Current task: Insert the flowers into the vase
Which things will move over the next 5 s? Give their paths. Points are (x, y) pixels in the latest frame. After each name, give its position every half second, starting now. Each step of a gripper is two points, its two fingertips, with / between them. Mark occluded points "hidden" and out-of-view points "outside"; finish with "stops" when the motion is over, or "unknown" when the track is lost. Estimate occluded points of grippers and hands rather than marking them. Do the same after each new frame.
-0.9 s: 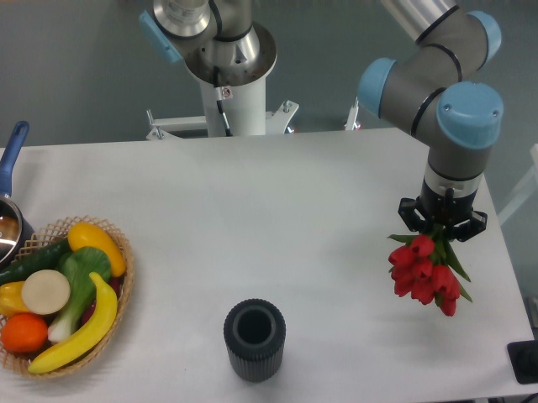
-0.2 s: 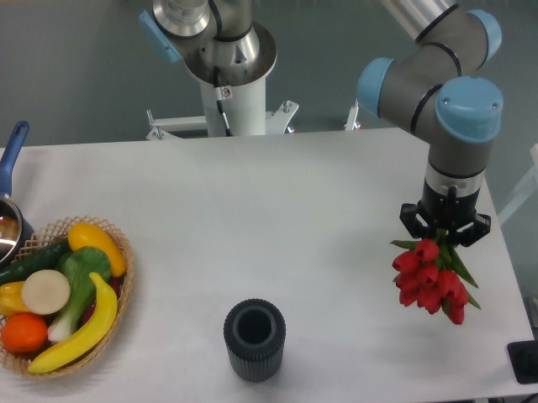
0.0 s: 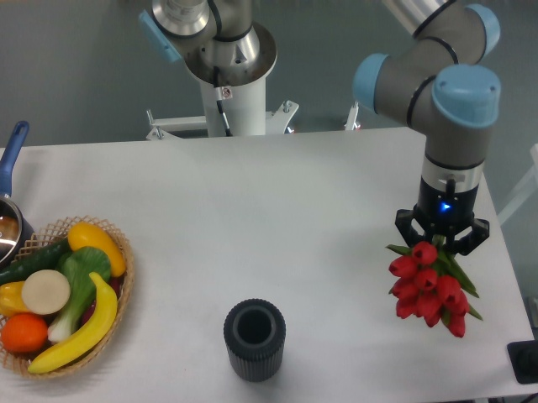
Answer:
red tulip bouquet: (432, 280) (380, 279) (335, 274) (283, 271) (272, 261) (257, 263) (239, 279) (245, 293) (251, 308) (248, 317) (246, 325)
gripper: (436, 264)/(436, 264) (384, 278)/(384, 278) (335, 285)/(335, 285) (280, 302)/(275, 298) (271, 285)/(266, 280) (242, 300)/(237, 294) (230, 311)/(224, 304) (251, 323)/(242, 314) (255, 338)/(244, 325) (259, 344)/(236, 315) (274, 343)/(241, 303)

